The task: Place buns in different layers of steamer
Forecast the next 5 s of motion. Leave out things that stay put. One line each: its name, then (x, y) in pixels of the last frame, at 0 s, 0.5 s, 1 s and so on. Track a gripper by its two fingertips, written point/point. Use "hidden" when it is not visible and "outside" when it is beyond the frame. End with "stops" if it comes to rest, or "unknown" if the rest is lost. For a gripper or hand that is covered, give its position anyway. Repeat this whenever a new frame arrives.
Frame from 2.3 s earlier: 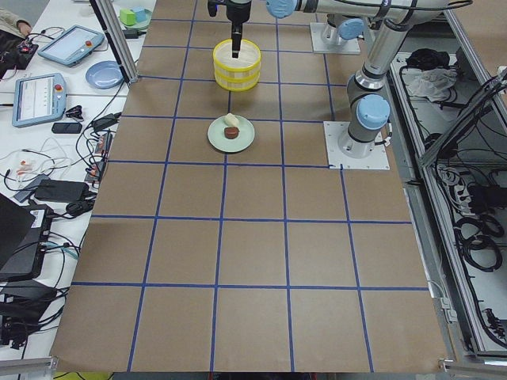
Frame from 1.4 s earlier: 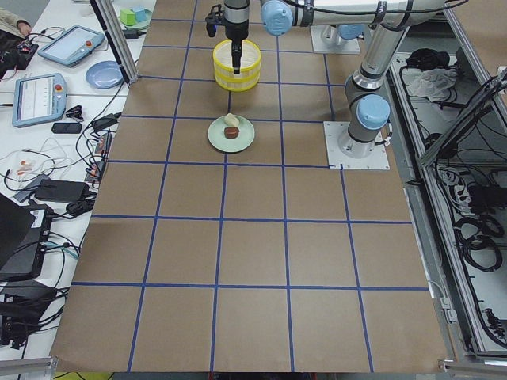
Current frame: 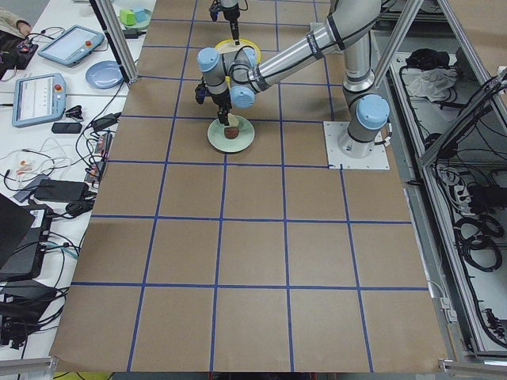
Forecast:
white bun: (231, 120) (231, 120) (228, 114) (224, 104) (224, 85) (229, 61) (230, 63) (232, 67) hidden hidden hidden
yellow steamer layer: (237, 59) (236, 54) (237, 37) (240, 13) hidden hidden hidden hidden hidden hidden (238, 55)
left gripper: (226, 126)/(225, 120) (227, 122)/(227, 117) (226, 115)/(225, 110) (221, 103)/(220, 99) (223, 84)/(222, 80) (228, 59)/(228, 55) (230, 61)/(230, 57) (232, 66)/(232, 61) (231, 87)/(231, 82) (230, 109)/(230, 103) (229, 131)/(228, 124)

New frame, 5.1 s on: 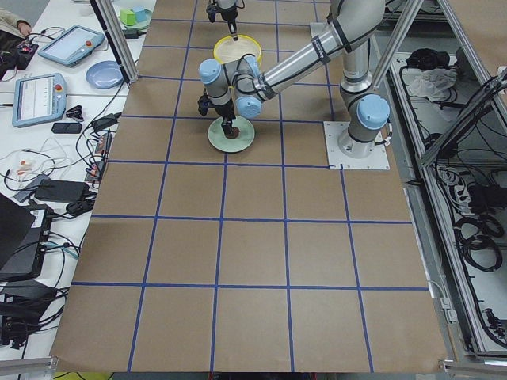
brown bun: (231, 132) (231, 132) (227, 121) (223, 107) (222, 88) (231, 58) (234, 57) (236, 59) stops
left gripper: (229, 135)/(228, 127) (230, 134)/(229, 128) (226, 122)/(226, 117) (223, 109)/(223, 104) (224, 90)/(224, 85) (235, 60)/(235, 56) (237, 58)/(238, 53) (238, 57)/(239, 53) (240, 57)/(241, 52) (235, 52)/(237, 47) (233, 49)/(235, 45)

